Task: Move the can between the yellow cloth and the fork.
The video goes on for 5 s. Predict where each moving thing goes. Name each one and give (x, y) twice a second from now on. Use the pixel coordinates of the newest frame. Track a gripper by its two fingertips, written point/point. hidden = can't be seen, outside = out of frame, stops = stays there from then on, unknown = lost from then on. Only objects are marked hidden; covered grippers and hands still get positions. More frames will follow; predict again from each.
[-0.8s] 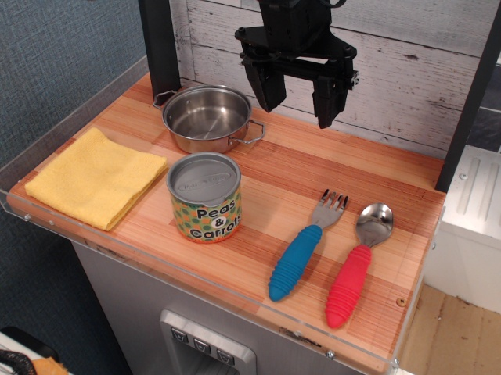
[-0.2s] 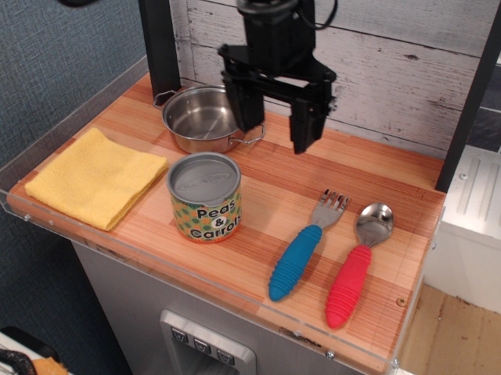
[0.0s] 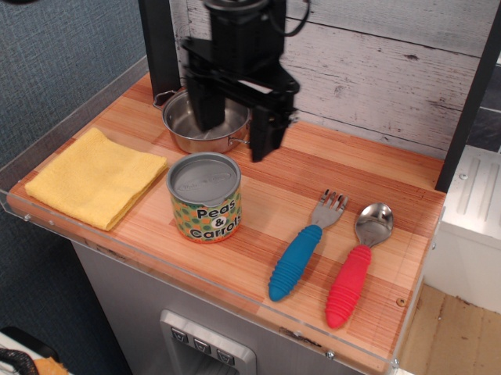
peas and carrots can: (205, 198) (205, 198) (205, 198) (206, 196) (227, 181) (247, 166) (267, 159) (288, 153) (304, 147) (324, 139) (337, 138)
black robot gripper: (206, 130)/(258, 161) (121, 174)/(159, 218) (102, 195)/(133, 238) (134, 184)/(160, 224) (169, 170)/(195, 207) (193, 160)/(220, 195) (214, 155)/(241, 188) (235, 149)/(264, 182) (253, 141)/(282, 173) (273, 132)/(302, 164) (283, 124)/(313, 156)

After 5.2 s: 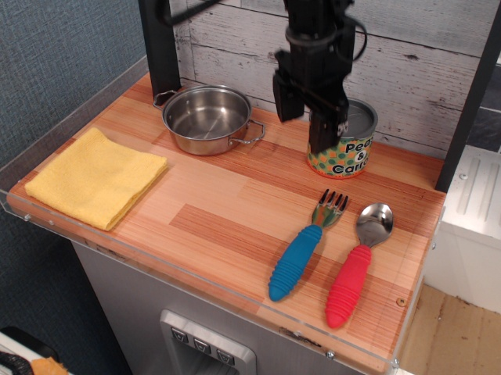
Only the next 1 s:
black robot gripper: (286, 121)/(316, 153) (234, 102)/(273, 132) (162, 104)/(211, 120)

